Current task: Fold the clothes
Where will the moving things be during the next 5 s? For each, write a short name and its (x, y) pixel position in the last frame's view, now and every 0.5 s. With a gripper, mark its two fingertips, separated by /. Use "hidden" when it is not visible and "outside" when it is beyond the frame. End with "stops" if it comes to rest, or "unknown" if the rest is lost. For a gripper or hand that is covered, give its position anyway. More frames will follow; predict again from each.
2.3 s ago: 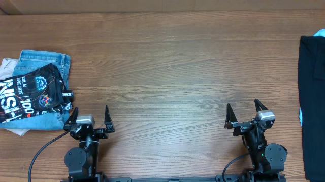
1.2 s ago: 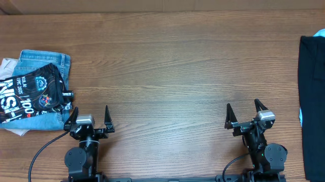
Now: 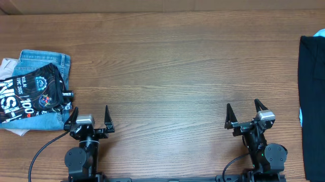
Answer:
robot's left gripper: (78, 108)/(106, 106) (78, 108)/(106, 106) (78, 108)/(106, 106) (79, 109)/(106, 106) (74, 112)/(102, 108) (71, 102)/(99, 96) (80, 93)/(107, 88) stops
robot's right gripper: (228, 104)/(255, 100) (228, 104)/(255, 100) (228, 104)/(255, 100) (228, 104)/(254, 101) (236, 93)/(263, 92) (238, 61)/(265, 64) (289, 38)/(317, 48) (321, 58)/outside outside outside outside

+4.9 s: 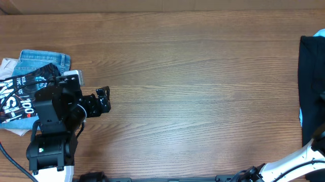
black t-shirt: (314, 104) (314, 104) (314, 104) (308, 102) (282, 97) (224, 104) (224, 105) (225, 106) (224, 106) (211, 105) (171, 105)
robot's left gripper: (82, 92)/(107, 88) (82, 92)/(107, 88) (82, 92)/(107, 88) (82, 90)/(106, 86) (83, 90)/(108, 86) (83, 90)/(109, 86) (94, 89)/(116, 85) (134, 101)/(154, 99) (158, 103)/(164, 102) (135, 96)/(135, 96) (99, 103)/(99, 103)
robot's right gripper: outside outside outside outside (230, 52)/(230, 52) (174, 73)/(177, 72) (223, 57)/(249, 59) (245, 64)/(273, 72) (245, 65)/(272, 73) (245, 65)/(272, 73) (235, 78)/(260, 86)

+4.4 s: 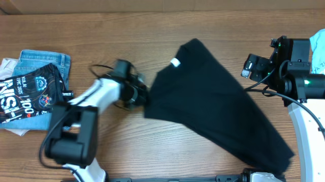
black t-shirt: (217, 105) (177, 105) (153, 105) (153, 105) (157, 100) (171, 79) (170, 73) stops
robot's left gripper: (146, 100)/(146, 100) (98, 103)/(99, 103) (104, 94)/(104, 94) (105, 94)/(105, 93) (105, 94)/(105, 93) (104, 88)/(104, 88) (103, 84)/(103, 84) (103, 84)/(103, 84) (103, 84)/(103, 84) (102, 86)/(102, 85) (92, 73)/(105, 65)
robot's right gripper: (245, 65)/(272, 73) (238, 75)/(264, 83) (215, 109)/(236, 116) (206, 127)/(226, 137) (211, 129)/(212, 129) (244, 46)/(257, 56) (233, 85)/(254, 98) (228, 97)/(240, 104) (226, 98)/(235, 104) (229, 104)/(229, 104) (230, 105)/(230, 105)

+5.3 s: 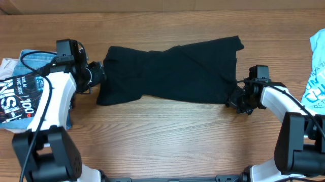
black t-shirt: (170, 73) (170, 73) (170, 73) (170, 72) (170, 72) (170, 72) (167, 68) (161, 58) (164, 64) (166, 55) (165, 15)
robot's left gripper: (93, 84)/(106, 76) (98, 86)/(107, 80) (102, 80)/(109, 75) (101, 69)/(109, 65) (105, 74)/(113, 70) (106, 75)/(107, 75) (101, 71)/(101, 71) (71, 39)/(71, 38) (53, 33)/(53, 33) (81, 0)/(81, 0) outside
robot's right gripper: (230, 105)/(230, 105) (230, 105)/(230, 105) (230, 104)/(230, 104) (230, 104)/(230, 104) (230, 104)/(230, 104) (230, 104)/(230, 104) (234, 106)/(234, 106) (274, 49)/(274, 49) (303, 32)/(303, 32) (268, 8)/(269, 8) (278, 7)/(278, 7)

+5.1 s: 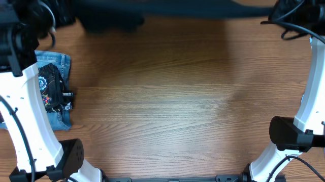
black t-shirt: (165, 8) (171, 47) (173, 65) (173, 79) (174, 79) (176, 76) stops
robot's left gripper: (71, 12)/(71, 12) (100, 76)/(100, 76) (106, 105)/(106, 105) (104, 124)/(104, 124) (100, 107)/(100, 107) (106, 88)/(106, 88) (111, 85)/(111, 85) (105, 82)/(113, 78) (106, 92)/(114, 87) (107, 100)/(115, 96) (106, 101)/(116, 96)
robot's right gripper: (277, 20)/(277, 20) (261, 68)/(261, 69) (256, 100)/(256, 100) (259, 118)/(260, 118) (260, 108)/(260, 108) (259, 89)/(259, 89) (255, 88)/(255, 88) (249, 85)/(257, 91) (247, 91)/(258, 98) (244, 84)/(253, 90) (242, 77)/(253, 84)

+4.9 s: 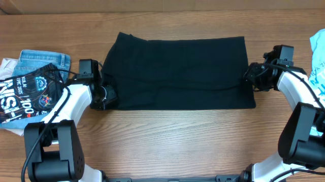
black t-shirt: (176, 74) (176, 74) (176, 74) (178, 80) (178, 86) stops
robot's left gripper: (106, 101)/(116, 95) (105, 105)/(114, 100) (103, 107)/(114, 101) (108, 112)/(109, 112) (108, 122)/(108, 122) (92, 88)/(106, 80) (100, 62)/(114, 54) (116, 48)/(127, 42) (119, 51)/(129, 47) (122, 48)/(130, 46) (126, 48)/(126, 48)
robot's right gripper: (243, 75)/(252, 81) (253, 87)/(265, 97) (250, 105)/(252, 107) (255, 119)/(255, 119) (259, 125)/(259, 125) (260, 100)/(274, 113) (256, 88)/(270, 99) stops

